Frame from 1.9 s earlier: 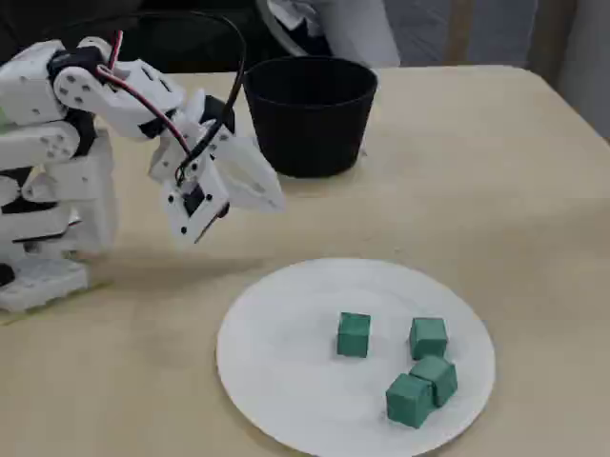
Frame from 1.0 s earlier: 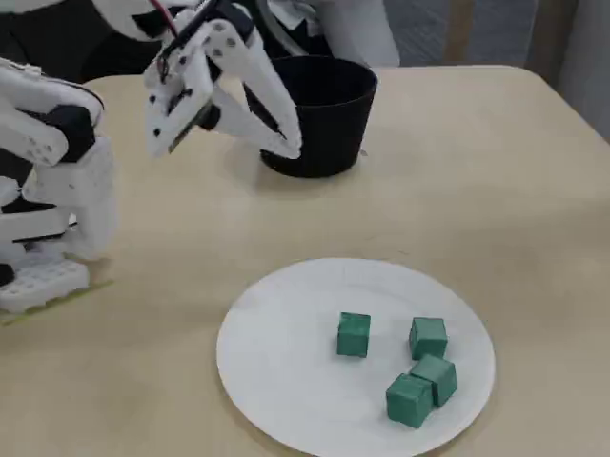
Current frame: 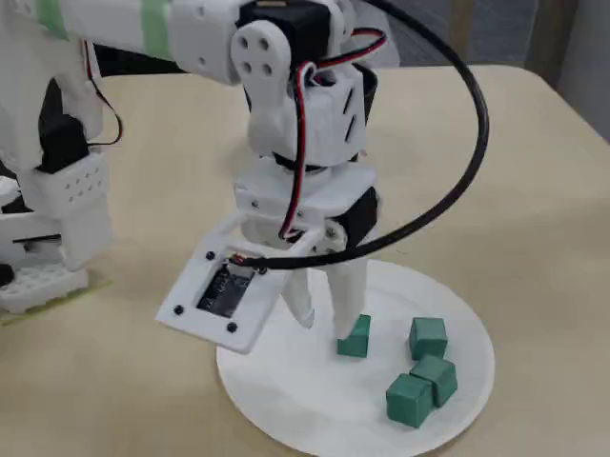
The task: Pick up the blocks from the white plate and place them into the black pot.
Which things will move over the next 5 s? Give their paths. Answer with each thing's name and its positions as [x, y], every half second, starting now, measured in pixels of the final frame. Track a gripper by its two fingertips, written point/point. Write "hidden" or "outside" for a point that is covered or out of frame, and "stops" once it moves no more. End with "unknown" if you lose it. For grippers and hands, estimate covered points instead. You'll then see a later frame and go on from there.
green cube: [410, 400] [410, 400] [410, 400] [410, 400] [419, 399] [443, 343] [429, 97] [353, 39] hidden hidden hidden
gripper: [311, 330]/[338, 339] [334, 352]/[425, 383] [362, 380]/[452, 412] [383, 391]/[462, 418] [408, 406]/[436, 415] [456, 383]/[485, 387] [460, 80]/[483, 62] [340, 46]/[353, 29] [306, 57]/[315, 41] [304, 66]/[314, 50] [406, 188]/[406, 188]

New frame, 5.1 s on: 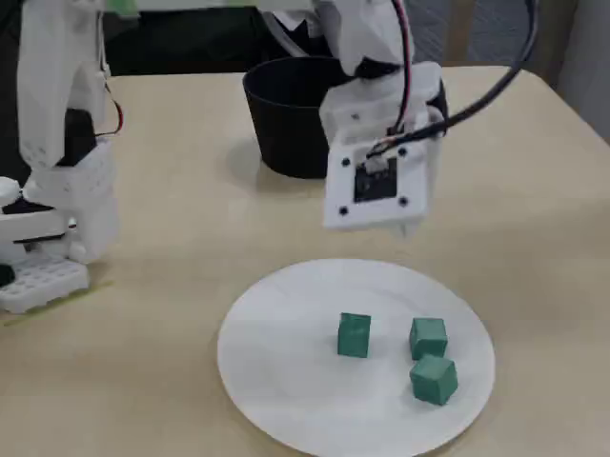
green cube: [434, 380] [434, 380] [434, 380] [434, 380] [434, 380] [437, 381] [514, 245] [457, 163] [361, 103] [303, 67] hidden
gripper: [407, 227]/[407, 227] [404, 334]/[404, 334] [407, 366]/[447, 373] [404, 349]/[471, 360] [397, 368]/[471, 387] [426, 390]/[451, 396] [517, 298]/[546, 293] [399, 70]/[415, 54] [307, 50]/[316, 36] [304, 83]/[313, 69] [323, 90]/[336, 71]

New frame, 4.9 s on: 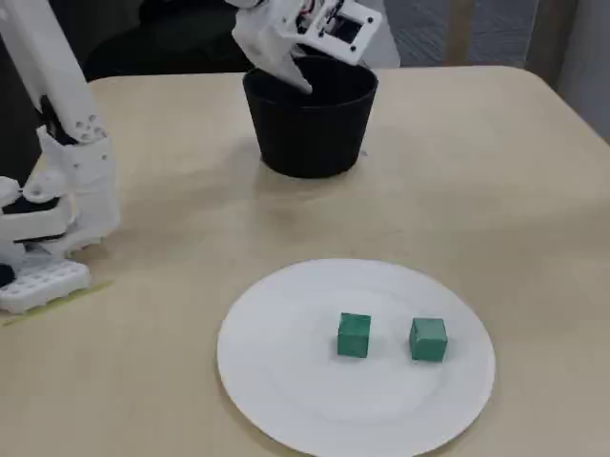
green cube: [428, 339] [428, 339] [428, 339] [428, 339] [428, 339] [428, 339] [428, 340] [426, 335] [437, 338] [463, 329] [511, 119]
gripper: [314, 87]/[338, 51] [412, 102]/[412, 102] [401, 206]/[401, 206] [370, 267]/[370, 267] [386, 280]/[394, 306] [373, 309]/[381, 342] [407, 323]/[420, 356] [420, 328]/[431, 353] [424, 331]/[432, 346] [449, 341]/[468, 353] [527, 155]/[553, 140]

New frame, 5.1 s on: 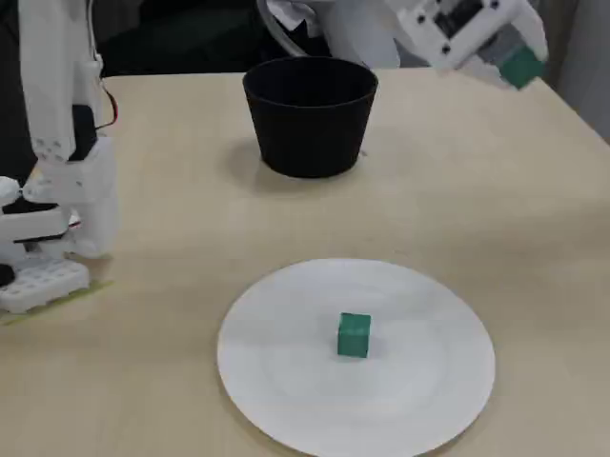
green cube: [521, 67] [356, 26] [322, 42] hidden hidden hidden hidden hidden hidden hidden hidden
gripper: [517, 86]/[539, 66] [358, 36]/[368, 19] [316, 60]/[324, 45] [325, 75]/[327, 73] [366, 222]/[366, 222] [337, 286]/[372, 280] [315, 299]/[425, 303] [327, 321]/[444, 330] [322, 333]/[432, 346] [336, 343]/[385, 348] [365, 329]/[389, 330]

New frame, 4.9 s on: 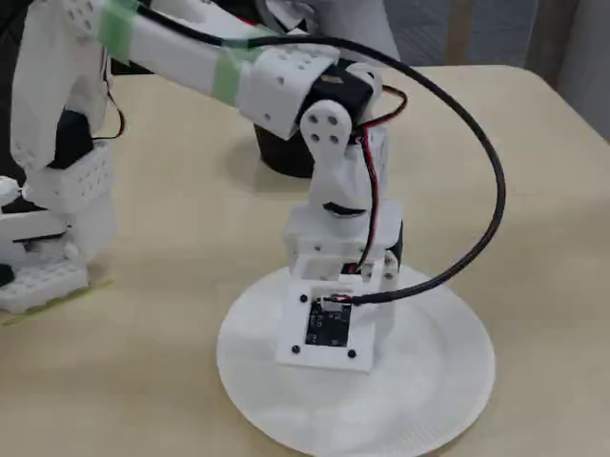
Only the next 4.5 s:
green cube: hidden [462, 99] hidden hidden [328, 104] hidden hidden hidden hidden hidden
gripper: [345, 342]/[369, 344] [461, 115]/[480, 99] [329, 29]/[337, 11] [309, 65]/[316, 48] [308, 68]/[323, 32] [341, 124]/[341, 124] [281, 196]/[281, 196] [268, 218]/[268, 218] stops

